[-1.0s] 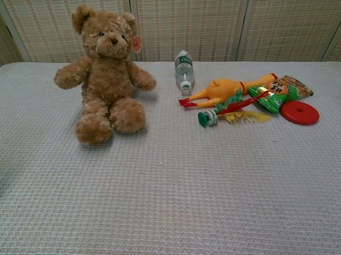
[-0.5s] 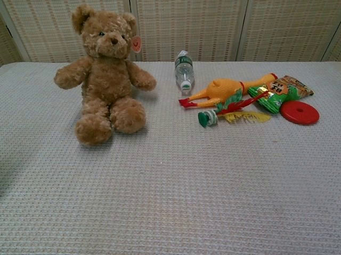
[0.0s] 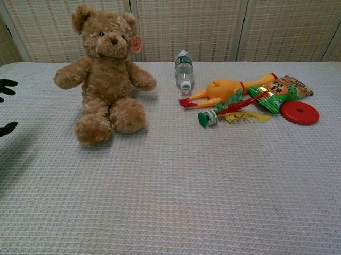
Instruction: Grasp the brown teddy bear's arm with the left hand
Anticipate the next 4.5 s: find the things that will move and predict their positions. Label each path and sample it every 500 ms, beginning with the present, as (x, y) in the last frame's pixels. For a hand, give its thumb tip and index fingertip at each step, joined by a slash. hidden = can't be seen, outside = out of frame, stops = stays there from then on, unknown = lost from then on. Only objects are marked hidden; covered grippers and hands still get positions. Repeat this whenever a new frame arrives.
brown teddy bear: (106, 78) (106, 78) (106, 78) (109, 77) (109, 77) (107, 80) (107, 79) (111, 77) (112, 77) (114, 78)
left robot hand: (17, 123)/(17, 83) (59, 97)/(48, 66) (75, 91)/(62, 63) (80, 85)/(72, 65) (74, 80)/(67, 63) (78, 90)/(73, 74) (76, 90)/(71, 73) (78, 86)/(72, 67) (78, 84)/(72, 64) (82, 89)/(77, 68)

